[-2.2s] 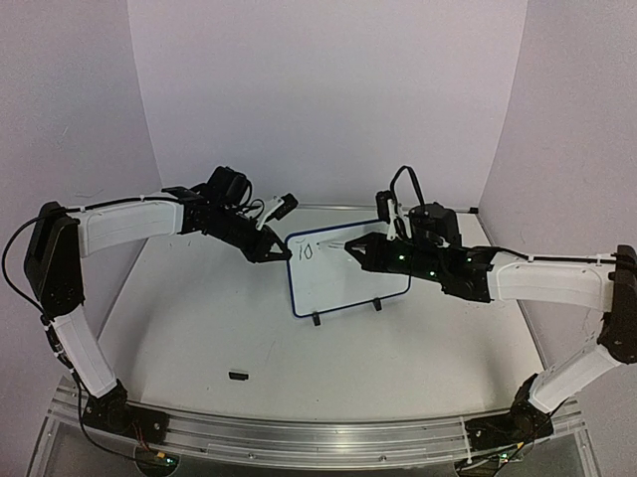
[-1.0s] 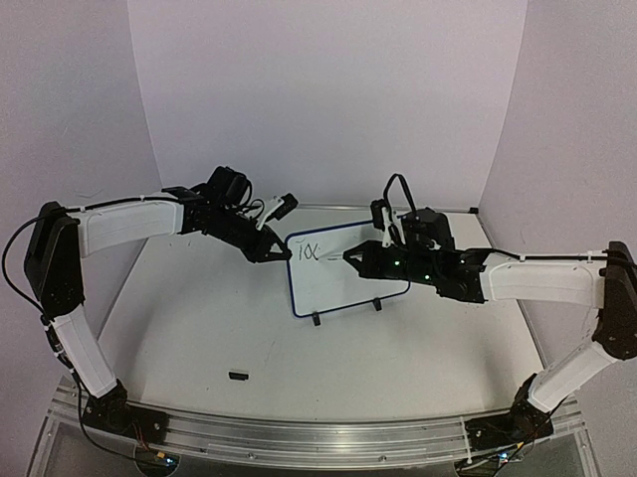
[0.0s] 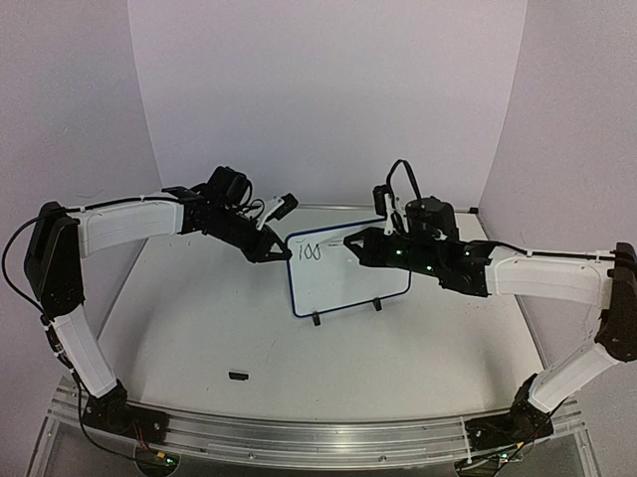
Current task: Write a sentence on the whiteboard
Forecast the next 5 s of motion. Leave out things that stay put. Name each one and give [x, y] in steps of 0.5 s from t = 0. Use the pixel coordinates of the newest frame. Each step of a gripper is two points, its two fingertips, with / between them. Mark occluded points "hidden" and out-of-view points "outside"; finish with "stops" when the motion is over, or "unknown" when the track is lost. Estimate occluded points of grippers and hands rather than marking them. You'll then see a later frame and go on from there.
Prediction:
white marker: [342, 242] [341, 237] [343, 242] [346, 249] [350, 249] [354, 248] [355, 249] [351, 251] [352, 253] [355, 245] [356, 242]
right gripper: [344, 243]/[344, 238] [344, 238]/[344, 234] [345, 243]/[345, 238] [347, 250]/[348, 245] [351, 250]/[352, 245] [356, 249]/[356, 244] [356, 250]/[356, 245] [353, 252]/[353, 247] [353, 254]/[354, 249] [356, 246]/[357, 241] [357, 243]/[358, 238]

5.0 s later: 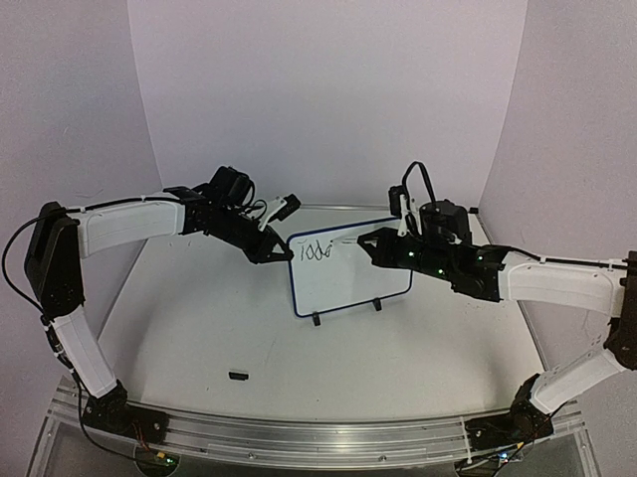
white marker: [356, 241] [356, 249] [358, 252] [362, 247] [364, 243] [364, 246] stops
right gripper: [357, 242]/[358, 237] [358, 250]/[358, 245] [359, 254]/[360, 249] [363, 248]/[363, 243] [366, 244]/[366, 239] [366, 247]/[366, 242] stops

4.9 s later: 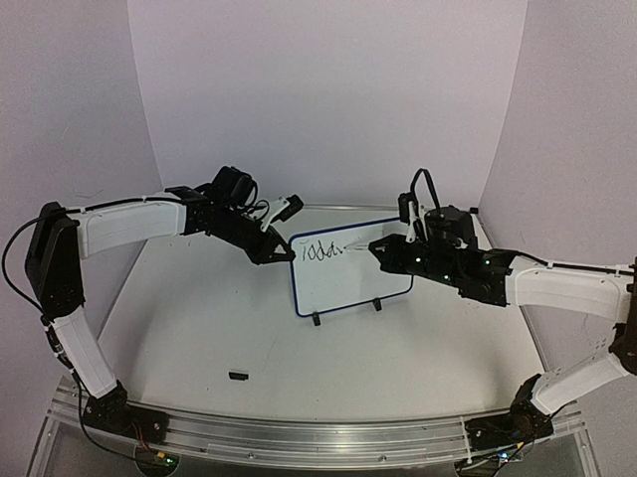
white marker: [368, 247] [363, 254] [358, 263] [373, 251] [375, 249] [372, 237] [369, 225] [366, 227] [363, 234] [360, 241] [359, 242]
left gripper: [294, 258]/[294, 253] [294, 258]/[294, 253] [294, 258]/[294, 253] [293, 265]/[288, 253] [280, 231]/[272, 219] [310, 227]/[305, 218] [339, 228]/[337, 221] [340, 230]/[338, 223] [343, 237]/[342, 231] [347, 244]/[346, 238] [348, 247]/[347, 240]
right gripper: [369, 248]/[369, 244] [364, 255]/[364, 250] [358, 264]/[358, 259] [376, 252]/[376, 247] [379, 249]/[380, 244] [376, 237]/[376, 232] [373, 226]/[373, 221] [372, 234]/[373, 227] [368, 242]/[368, 233] [362, 243]/[362, 236] [360, 243]/[360, 237]

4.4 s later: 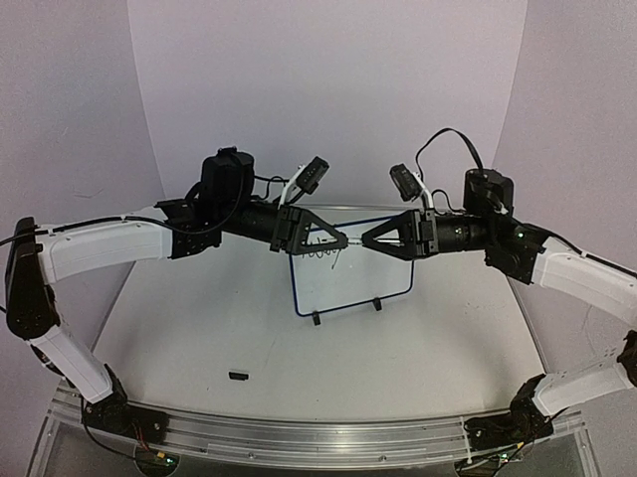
white marker: [360, 241] [359, 241] [358, 242] [373, 251] [390, 261] [398, 267] [389, 259] [378, 247] [374, 247] stops
left gripper: [347, 243]/[346, 237] [348, 246]/[347, 240] [348, 249]/[347, 242] [326, 250]/[320, 241] [301, 251]/[289, 239] [287, 260]/[274, 246] [295, 271]/[287, 260] [295, 266]/[293, 261] stops
right gripper: [362, 243]/[362, 236] [360, 243]/[360, 237] [357, 243]/[357, 238] [372, 252]/[372, 247] [388, 262]/[388, 257] [396, 268]/[396, 263] [386, 260]/[386, 255] [376, 248]/[376, 243] [371, 248]/[371, 243] [368, 247]/[368, 242] [366, 248]/[366, 244]

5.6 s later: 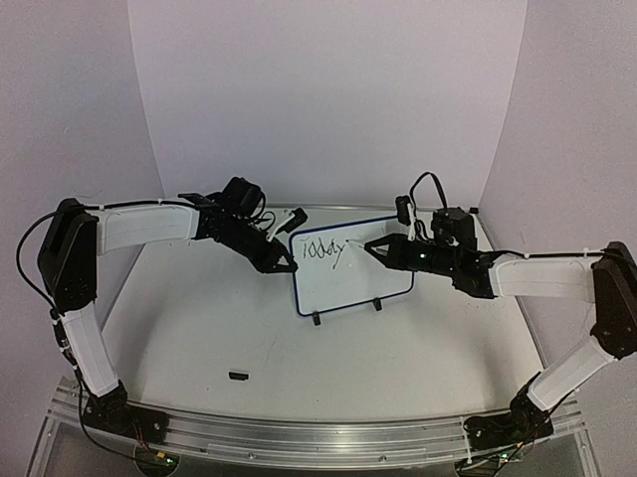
white marker: [368, 247] [368, 249] [377, 243] [376, 251] [376, 253] [372, 256] [375, 256] [378, 257] [376, 264] [379, 253] [399, 250]
right gripper: [364, 248]/[365, 243] [365, 250]/[365, 246] [375, 243]/[376, 240] [373, 252]/[374, 248] [373, 254]/[373, 249] [369, 256]/[369, 252] [371, 256]/[372, 252] [374, 258]/[375, 254] [373, 265]/[373, 260] [376, 253]/[377, 249] [396, 251]/[397, 247]

